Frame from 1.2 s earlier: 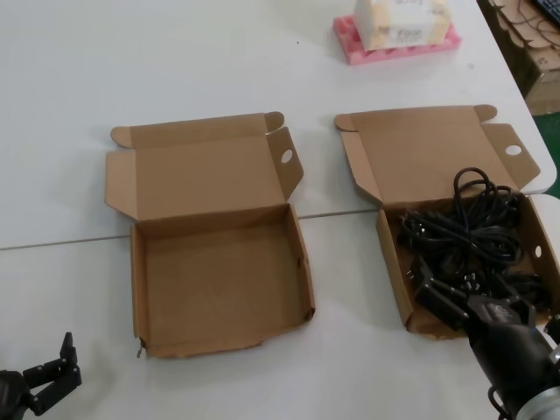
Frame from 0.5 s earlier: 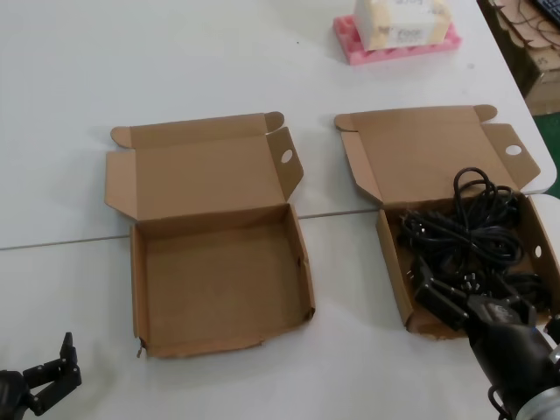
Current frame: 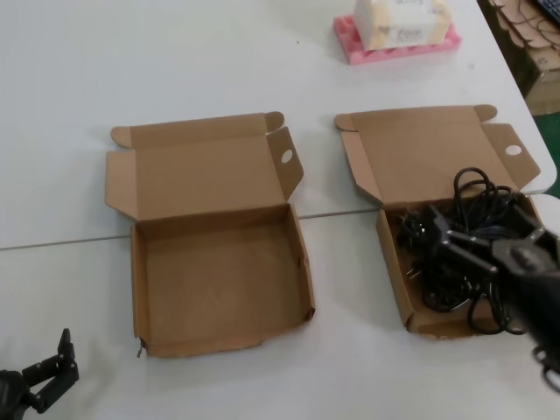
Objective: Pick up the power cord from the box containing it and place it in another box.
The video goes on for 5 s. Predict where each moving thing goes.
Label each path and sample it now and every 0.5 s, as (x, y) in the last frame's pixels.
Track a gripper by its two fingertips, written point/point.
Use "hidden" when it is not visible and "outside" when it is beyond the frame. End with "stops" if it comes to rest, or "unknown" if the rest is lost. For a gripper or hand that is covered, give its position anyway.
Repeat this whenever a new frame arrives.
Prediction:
bundled black power cord: (462, 238) (462, 238) (461, 238) (460, 236) (457, 228) (457, 203) (414, 164) (298, 174) (224, 226) (220, 235) (213, 245)
robot's left gripper: outside/(95, 315) (12, 312)/(86, 310) (35, 305)/(68, 304) (45, 303)/(60, 303) stops
robot's right gripper: (435, 214)/(516, 211) (435, 257)/(499, 224) (425, 271)/(483, 234) (431, 249)/(482, 219) (436, 223)/(466, 204) (448, 185)/(458, 178) (430, 133)/(437, 129) (267, 161)/(273, 156) (211, 213)/(217, 207) (218, 199)/(228, 189) outside

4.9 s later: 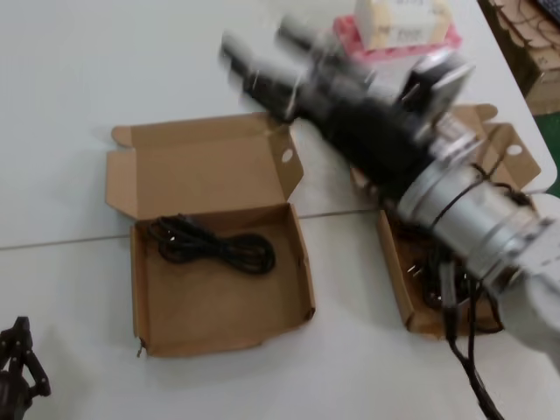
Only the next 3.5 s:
robot's left gripper: (48, 303)/(57, 303) (46, 303)/(58, 303) (37, 305)/(67, 304) (16, 310)/(83, 309) outside/(94, 315) outside/(96, 317) stops
robot's right gripper: (240, 40)/(281, 25) (275, 15)/(350, 3) (308, 79)/(390, 72) (341, 136)/(421, 136) (373, 189)/(448, 195) (404, 242)/(478, 253) (416, 262)/(490, 276) (416, 262)/(490, 276)

